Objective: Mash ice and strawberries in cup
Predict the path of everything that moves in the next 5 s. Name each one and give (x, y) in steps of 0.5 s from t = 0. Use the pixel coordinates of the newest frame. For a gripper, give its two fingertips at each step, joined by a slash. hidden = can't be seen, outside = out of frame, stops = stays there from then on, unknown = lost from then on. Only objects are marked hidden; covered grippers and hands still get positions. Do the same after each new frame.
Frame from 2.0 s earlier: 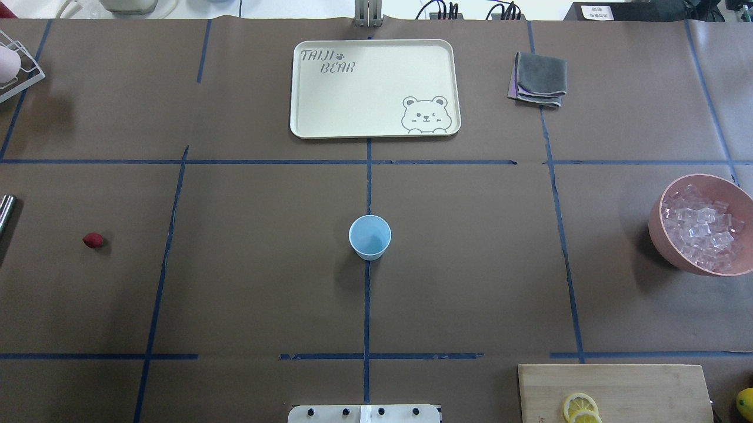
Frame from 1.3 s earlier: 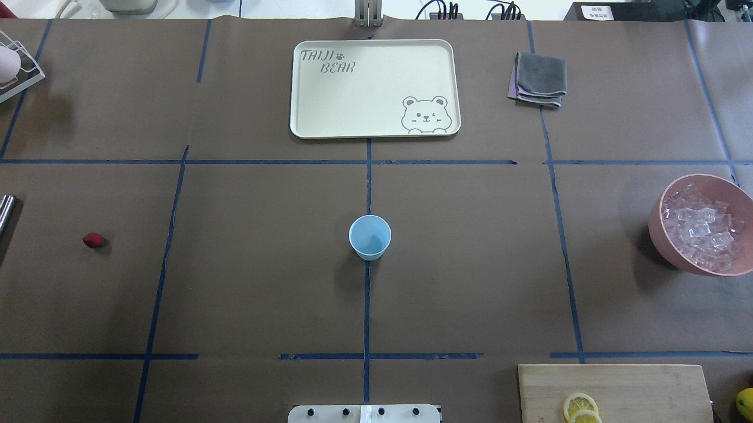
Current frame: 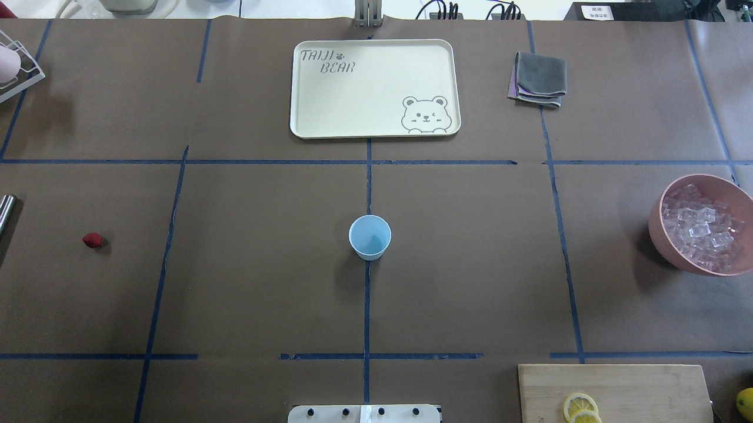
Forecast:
robot's right gripper: outside outside (752, 215)/outside (732, 236)/outside (720, 245)/(749, 239) (713, 248)/(741, 241) (714, 248)/(740, 242) (716, 248)/(737, 243) (714, 247)/(735, 242) (712, 245)/(731, 240) (716, 240)/(728, 237)

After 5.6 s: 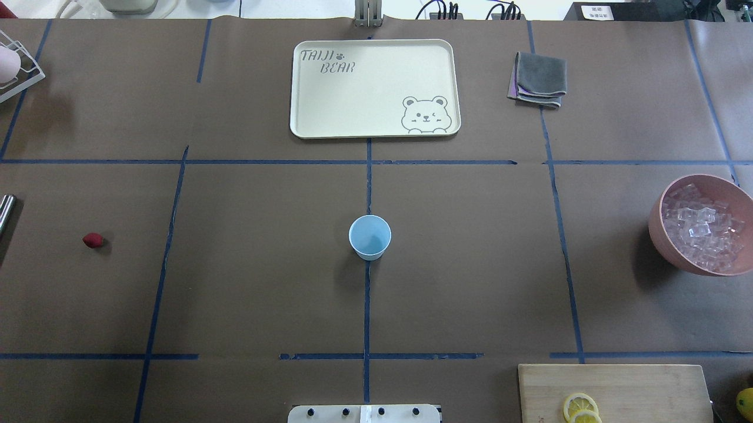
clear ice cube: hidden (726, 180) (582, 145) (475, 184) (399, 223) (374, 231) (370, 234) (369, 239) stops
robot's right gripper: outside (709, 158)/(722, 155) (577, 146)/(591, 144) (468, 183)/(482, 183) (396, 225)/(410, 225) (363, 230)/(377, 230) (362, 230)/(376, 230) (359, 229)/(373, 229) (352, 229)/(378, 229) (340, 225)/(387, 225) (354, 204)/(405, 207)

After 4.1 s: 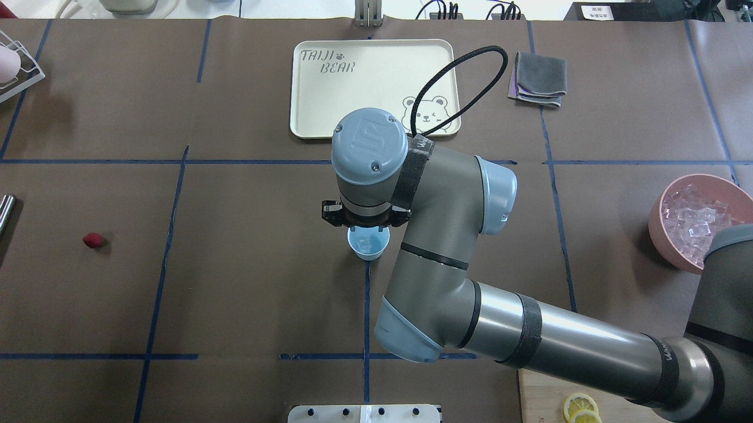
robot's right gripper: (351, 229)/(379, 229) (339, 224)/(387, 225) (363, 201)/(414, 204) (458, 184)/(511, 184) (579, 187)/(632, 185) (669, 194)/(717, 197) (694, 208)/(742, 212) (684, 223)/(731, 227) (678, 231)/(721, 234) (679, 231)/(708, 233) (678, 230)/(704, 232)

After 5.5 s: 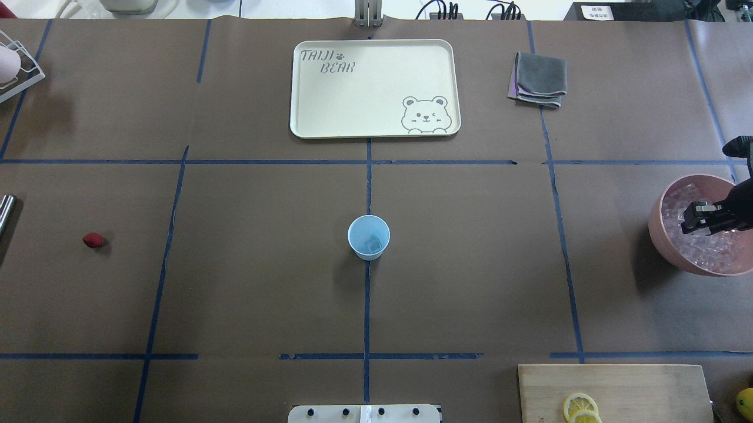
clear ice cube: (700, 230) (700, 231) (705, 223) (621, 185) (518, 174) (419, 184) (371, 207) (365, 224) (364, 232) (364, 240) (364, 245)
robot's right gripper: (680, 231)/(705, 233) (688, 231)/(701, 232) (700, 228)/(714, 229) (625, 183)/(639, 183) (500, 168)/(515, 168) (398, 189)/(412, 189) (358, 214)/(371, 214) (358, 228)/(370, 228) (354, 232)/(376, 232) (340, 229)/(388, 230) (340, 218)/(389, 221)

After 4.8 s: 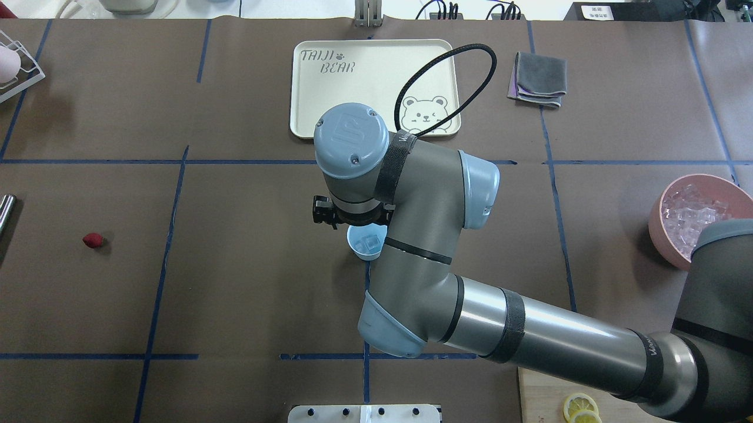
robot's right gripper: (337, 227)/(386, 229) (376, 202)/(427, 206) (493, 192)/(548, 194) (589, 188)/(643, 191) (658, 183)/(709, 188) (684, 186)/(735, 191) (690, 196)/(741, 202) (688, 200)/(733, 206) (685, 209)/(726, 214) (686, 214)/(723, 218) (685, 214)/(721, 218)

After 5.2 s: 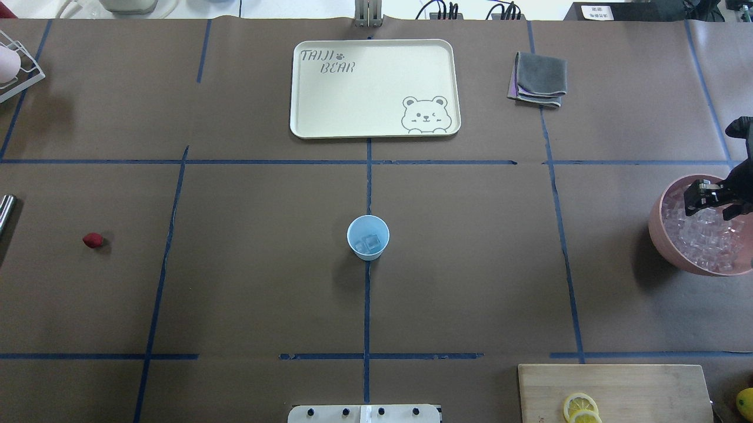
clear ice cube: (706, 215) (706, 215) (704, 214) (693, 196) (661, 180) (576, 176) (462, 192) (398, 204) (372, 210) (367, 225) (367, 240)
robot's right gripper: (685, 215)/(721, 218) (686, 215)/(718, 219) (693, 215)/(704, 216) (691, 195)/(703, 196) (637, 173)/(649, 173) (534, 176)/(546, 174) (459, 190)/(471, 189) (384, 204)/(396, 203) (360, 214)/(372, 214) (360, 225)/(371, 226) (360, 229)/(372, 230)

